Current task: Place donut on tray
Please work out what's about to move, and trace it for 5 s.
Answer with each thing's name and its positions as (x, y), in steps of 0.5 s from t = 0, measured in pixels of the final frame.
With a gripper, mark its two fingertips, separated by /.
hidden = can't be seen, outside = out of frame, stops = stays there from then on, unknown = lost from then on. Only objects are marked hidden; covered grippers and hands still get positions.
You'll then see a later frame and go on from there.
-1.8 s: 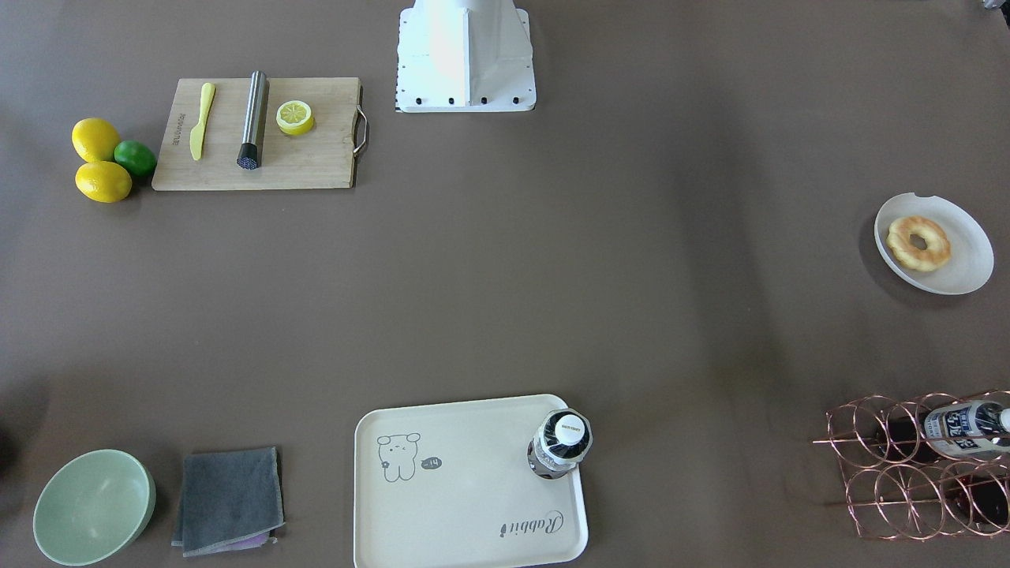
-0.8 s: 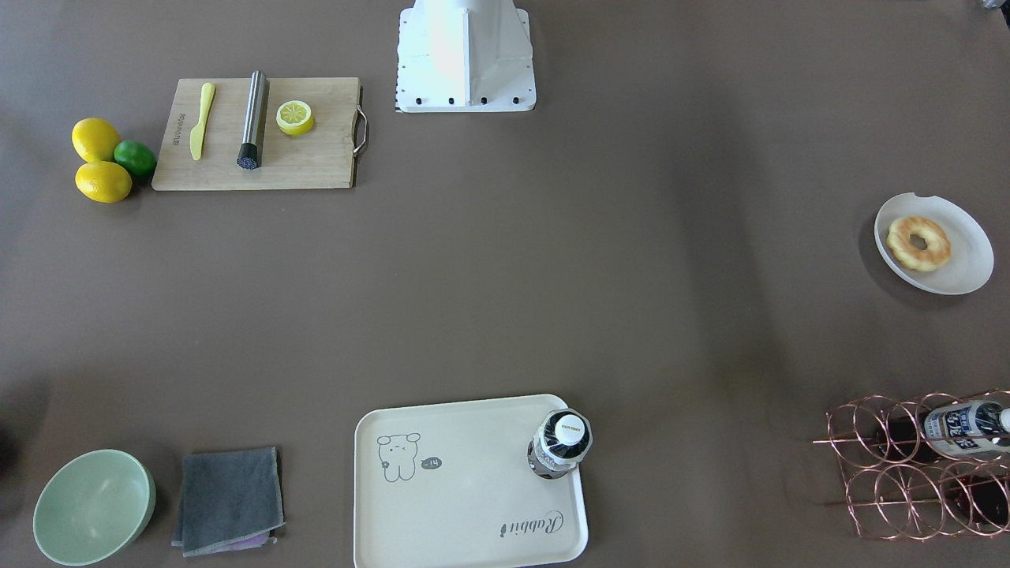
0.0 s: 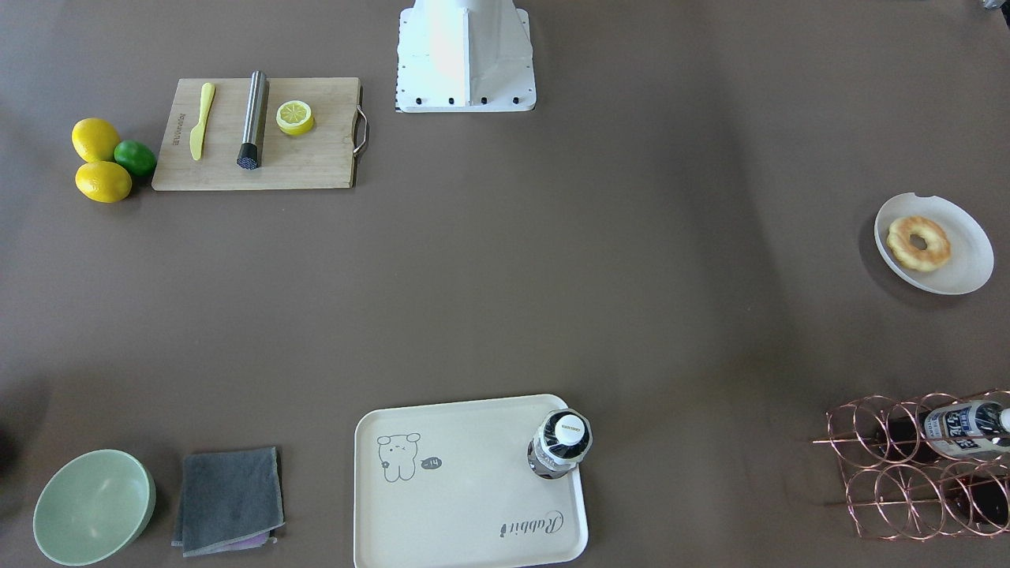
robot's left gripper: outside outside outside outside outside/(1002, 230) outside/(987, 230) outside/(976, 223) (1006, 234)/(973, 228) (999, 253)/(969, 248) (991, 257)/(963, 252) (973, 256)/(971, 256)

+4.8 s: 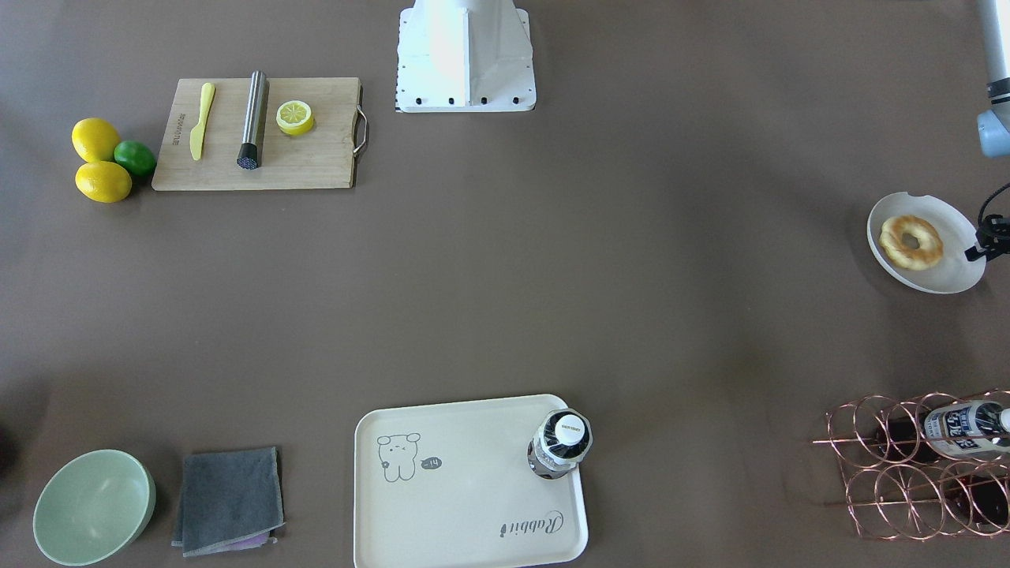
white plate: (926, 243) (897, 250) (868, 258) (813, 260) (683, 246) (554, 232) (449, 219) (426, 212) (410, 206) stops
golden donut: (911, 241) (881, 250) (851, 259) (797, 262) (673, 249) (548, 237) (448, 225) (425, 218) (410, 212) stops
robot's left gripper: (980, 257)/(966, 254) (966, 256)/(965, 255) (949, 263)/(947, 262) (871, 256)/(869, 256) (753, 241)/(751, 241) (618, 230)/(617, 230) (501, 197)/(499, 197) (476, 188)/(475, 189) stops
robot's right gripper: outside outside outside outside (24, 241)/outside (156, 256)/(109, 255) (294, 239)/(250, 237) (336, 202)/(288, 202) (353, 194)/(304, 197) (361, 197)/(315, 200) (362, 203)/(335, 203)

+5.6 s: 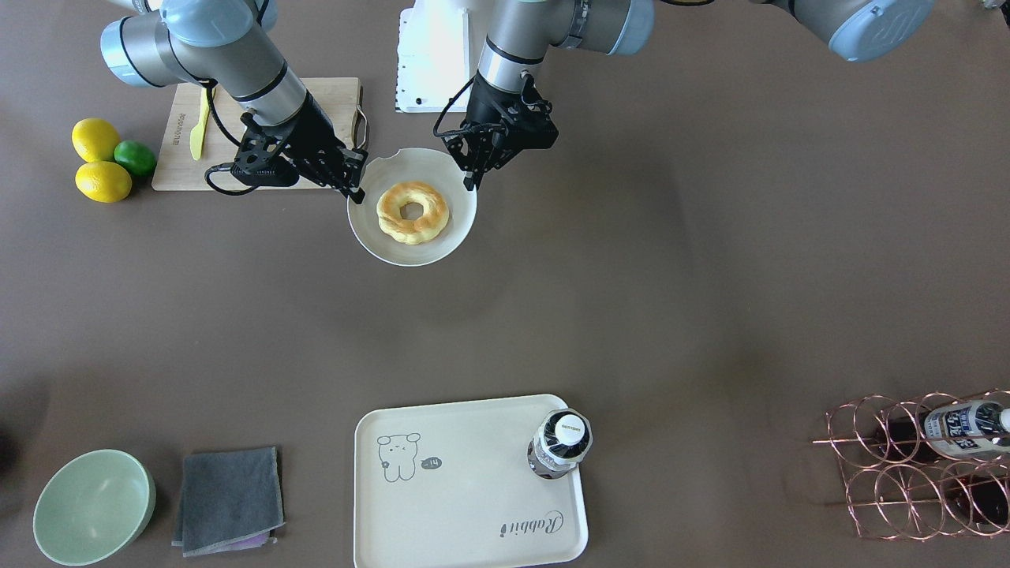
white plate: (412, 207) (412, 211) (412, 222) (417, 314) (423, 406) (436, 469) (450, 502) stops
golden donut: (412, 211) (418, 225) (424, 246) (424, 342) (423, 437) (433, 503) (448, 535) (450, 529) stops
robot's left gripper: (472, 185)/(470, 185) (502, 183)/(466, 183) (576, 182)/(525, 181) (665, 196)/(614, 191) (764, 208)/(714, 198) (795, 205)/(746, 194) (796, 209)/(747, 198) (793, 215)/(745, 205) (823, 214)/(774, 202) (938, 221)/(887, 205) outside
robot's right gripper: (361, 200)/(358, 200) (359, 199)/(356, 199) (357, 202)/(354, 202) (337, 255)/(335, 254) (368, 355)/(366, 353) (403, 434)/(401, 431) (412, 458)/(403, 450) (412, 450)/(372, 427) (294, 407)/(248, 392) (63, 357)/(6, 355) outside

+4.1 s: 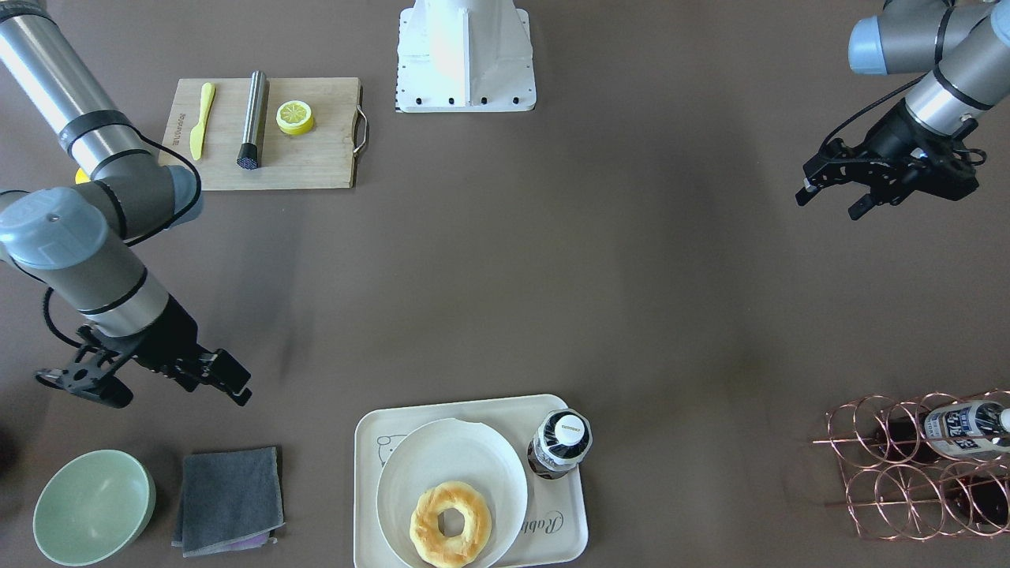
robot's left gripper: (846, 216)/(797, 202) (968, 221)/(915, 204) outside outside outside stops
robot's right gripper: (247, 400)/(200, 387) (5, 340)/outside outside outside outside outside outside outside stops

